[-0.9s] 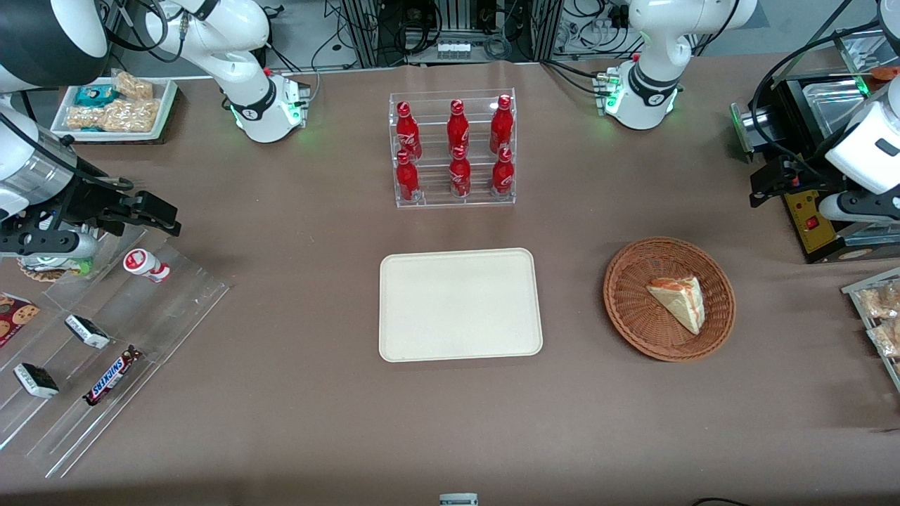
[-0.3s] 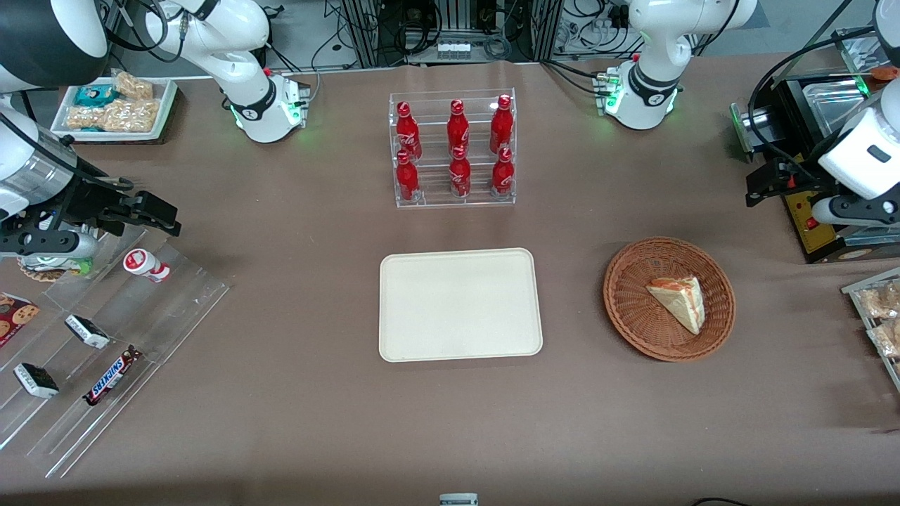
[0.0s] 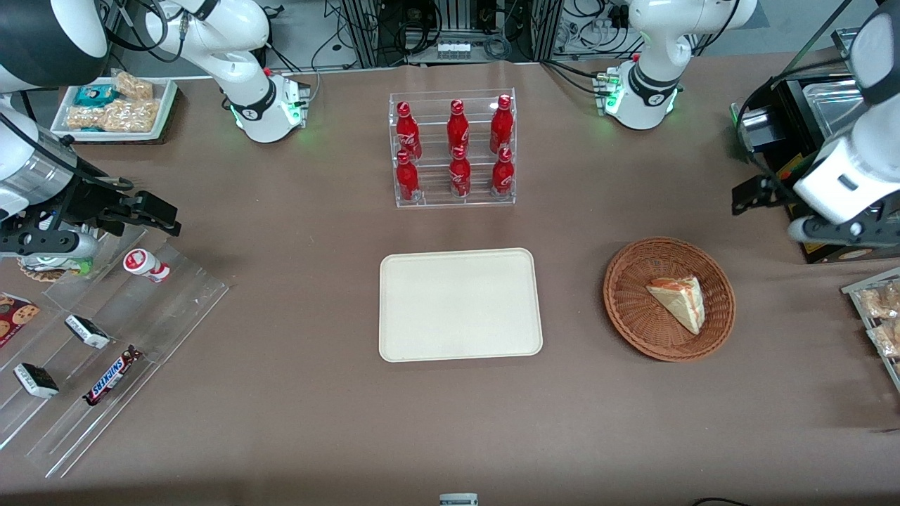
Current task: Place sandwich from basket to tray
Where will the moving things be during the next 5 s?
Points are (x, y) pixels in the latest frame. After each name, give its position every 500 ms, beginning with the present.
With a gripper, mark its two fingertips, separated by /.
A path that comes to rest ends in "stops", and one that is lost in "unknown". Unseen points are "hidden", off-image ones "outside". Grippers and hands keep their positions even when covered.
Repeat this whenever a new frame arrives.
triangular sandwich: (679, 301) (679, 301) (679, 301) (679, 301) (681, 305) (655, 311) (543, 313) (476, 314) (469, 312) stops
gripper: (736, 210)/(792, 213) (707, 255)/(755, 257) (694, 280)/(729, 263) (678, 303)/(701, 275) (679, 300)/(689, 287) (658, 302)/(663, 298) (530, 306)/(536, 305) (466, 287)/(472, 286) (458, 296)/(473, 294) (467, 299)/(511, 290) (574, 289)/(622, 277)

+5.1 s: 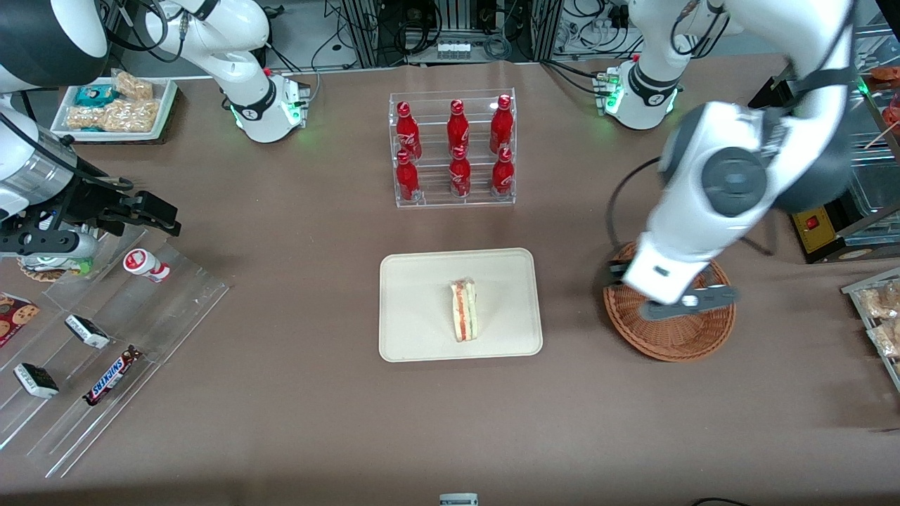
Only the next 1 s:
gripper: (613, 286)/(662, 275) (668, 253)/(722, 243) (771, 201)/(835, 201)

